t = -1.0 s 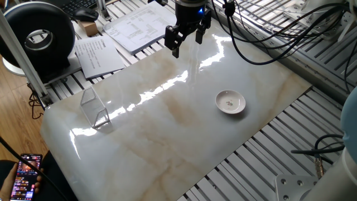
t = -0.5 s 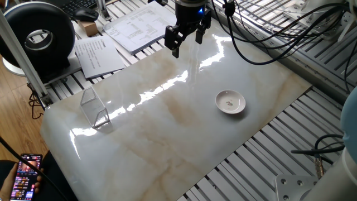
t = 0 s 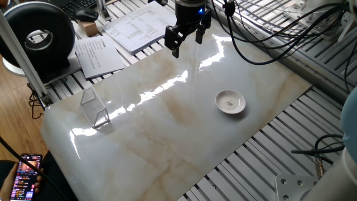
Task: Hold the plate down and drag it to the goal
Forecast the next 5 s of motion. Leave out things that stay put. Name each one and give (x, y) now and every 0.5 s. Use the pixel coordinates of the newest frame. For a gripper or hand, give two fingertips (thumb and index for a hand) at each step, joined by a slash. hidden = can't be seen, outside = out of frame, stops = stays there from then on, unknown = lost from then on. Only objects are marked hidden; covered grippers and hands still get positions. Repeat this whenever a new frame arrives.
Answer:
hand on the right: outside outside outside outside outside outside outside outside outside (177, 129)/(182, 126) (202, 124)/(208, 121)
gripper: (178, 56)/(199, 44) (183, 58)/(192, 52) (184, 61)/(192, 55) (186, 62)/(195, 55) (207, 63)/(214, 56) (217, 66)/(223, 60) (227, 70)/(233, 65) (227, 76)/(234, 70) (224, 82)/(233, 75) (227, 87)/(237, 80) (232, 90)/(241, 84)

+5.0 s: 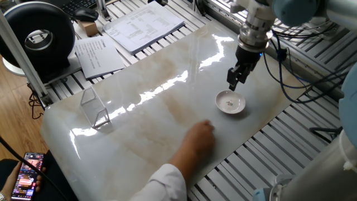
small white plate: (230, 102) (230, 102) (222, 104) (216, 104) (216, 99) (211, 102) stops
hand on the right: (202, 124)/(208, 121) (205, 116)/(211, 113) (205, 110)/(210, 108) (203, 110)/(208, 108) (206, 106)/(211, 103) (199, 107)/(205, 104) (197, 106)/(202, 103) (160, 124)/(165, 120) (159, 123)/(164, 120) (158, 123)/(164, 119) (172, 122)/(178, 118)
gripper: (231, 89)/(240, 82) (229, 97)/(236, 92) (232, 95)/(233, 95) (231, 93)/(231, 93) (224, 89)/(224, 89) (227, 83)/(227, 83) (228, 82)/(228, 82) (222, 84)/(231, 77) (216, 88)/(224, 81) (214, 92)/(222, 87) (218, 90)/(222, 87)

